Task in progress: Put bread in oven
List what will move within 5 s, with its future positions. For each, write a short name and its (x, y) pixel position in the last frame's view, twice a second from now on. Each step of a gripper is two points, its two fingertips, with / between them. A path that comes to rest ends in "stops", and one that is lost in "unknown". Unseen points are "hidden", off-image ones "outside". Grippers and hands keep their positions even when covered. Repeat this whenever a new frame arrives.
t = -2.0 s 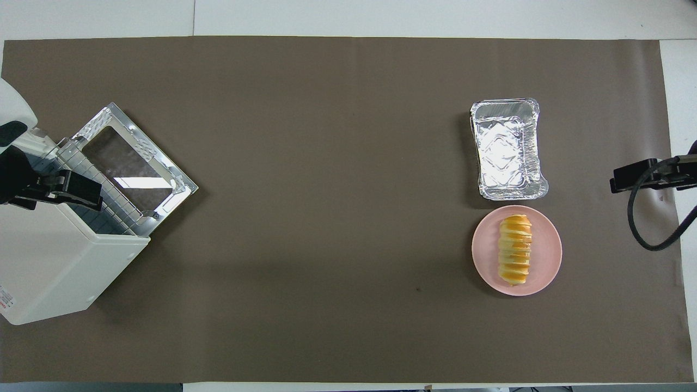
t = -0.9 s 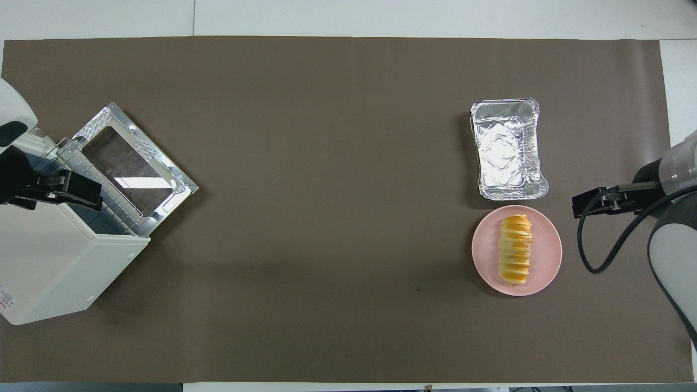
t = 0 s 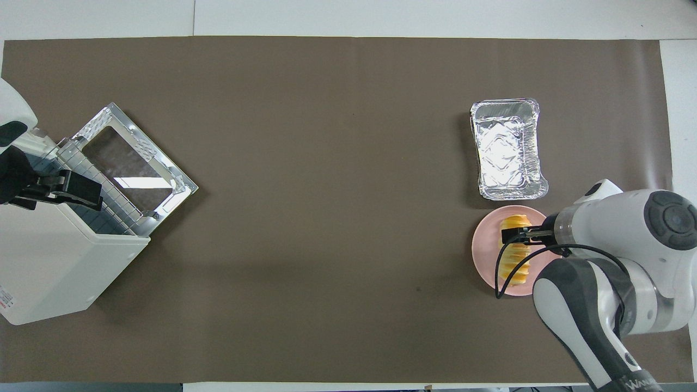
yellow ridged bread loaf: (515, 249) (514, 249) (507, 251) (524, 240) (544, 203) (535, 150) (506, 142) (498, 148) stops
robot's right gripper: (550, 236)/(508, 237) (529, 236)/(492, 236) (513, 239)/(499, 239) (521, 237)/(514, 237) (555, 187)/(548, 187) (539, 138)/(532, 138) (514, 128)/(506, 129) (509, 137)/(496, 138) (541, 121)/(501, 125) (563, 128)/(524, 130) (558, 145)/(521, 147)

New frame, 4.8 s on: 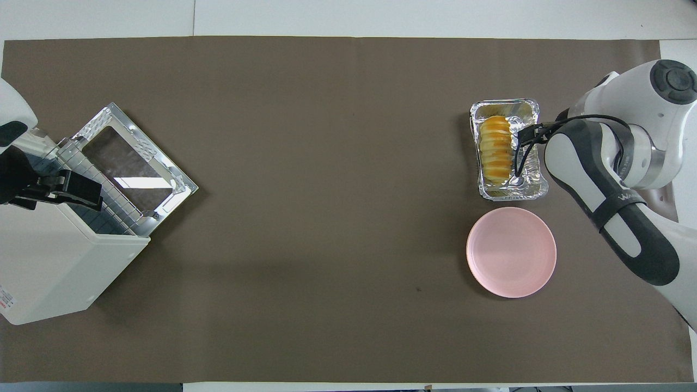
yellow ridged bread loaf: (495, 149) (495, 149) (500, 149) (440, 139) (379, 138) (339, 148) (333, 151) stops
aluminium foil tray: (509, 149) (509, 149) (513, 149) (451, 140) (388, 139) (345, 150) (338, 154) stops
robot's left gripper: (94, 203)/(31, 202) (94, 203)/(31, 202) (94, 203)/(31, 202) (94, 203)/(31, 202) (94, 203)/(31, 202) (94, 203)/(31, 202) (95, 203)/(32, 202) (99, 204)/(36, 203) (99, 210)/(36, 208) (138, 174)/(79, 172) (296, 135)/(246, 136)
robot's right gripper: (560, 141)/(522, 142) (548, 147)/(527, 148) (536, 146)/(536, 146) (491, 131)/(490, 131) (413, 138)/(412, 138) (366, 153)/(365, 153) (368, 153)/(367, 153) (383, 159)/(355, 158) (454, 141)/(407, 137) (603, 159)/(547, 161) (654, 177)/(598, 174)

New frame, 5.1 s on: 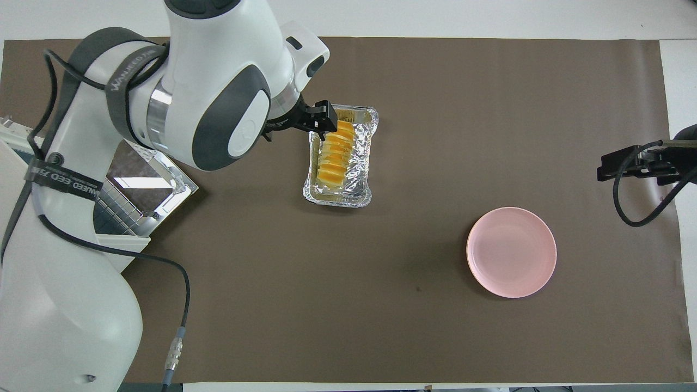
yellow ridged bread loaf: (335, 154) hidden hidden (335, 154) (336, 154) (336, 153) (302, 144) (231, 136) (148, 143) (125, 156) (112, 172)
aluminium foil tray: (340, 156) (340, 156) (340, 156) (340, 156) (340, 156) (341, 155) (306, 147) (236, 133) (155, 138) (128, 152) (114, 168)
robot's left gripper: (318, 133)/(269, 134) (380, 158)/(338, 159) (384, 171)/(345, 171) (384, 176)/(352, 176) (378, 180)/(363, 180) (368, 180)/(367, 180) (334, 166)/(333, 166) (263, 133)/(263, 133) (191, 131)/(190, 131) (171, 145)/(170, 146) (161, 163)/(161, 164)

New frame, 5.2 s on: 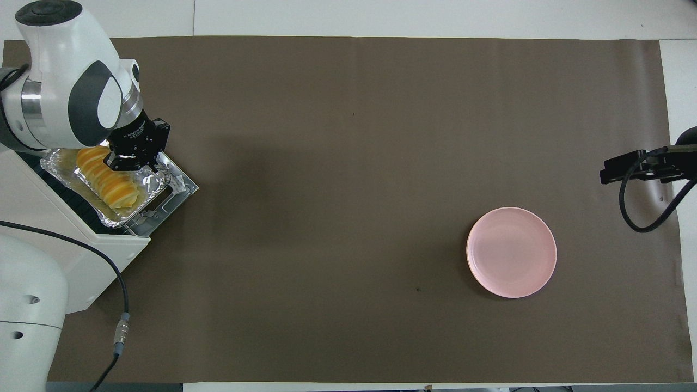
yellow ridged bread loaf: (107, 177) (85, 187) (76, 193) (74, 196) stops
aluminium foil tray: (109, 174) (90, 182) (81, 186) stops
robot's left gripper: (153, 167)/(153, 167) (133, 177)/(132, 177) (119, 184)/(118, 184) (112, 187)/(112, 188) (112, 191)/(112, 191) (121, 181)/(95, 199) (124, 159)/(82, 185) (102, 162)/(48, 178) (61, 188)/(0, 200) (67, 195)/(7, 203) (88, 188)/(29, 190)

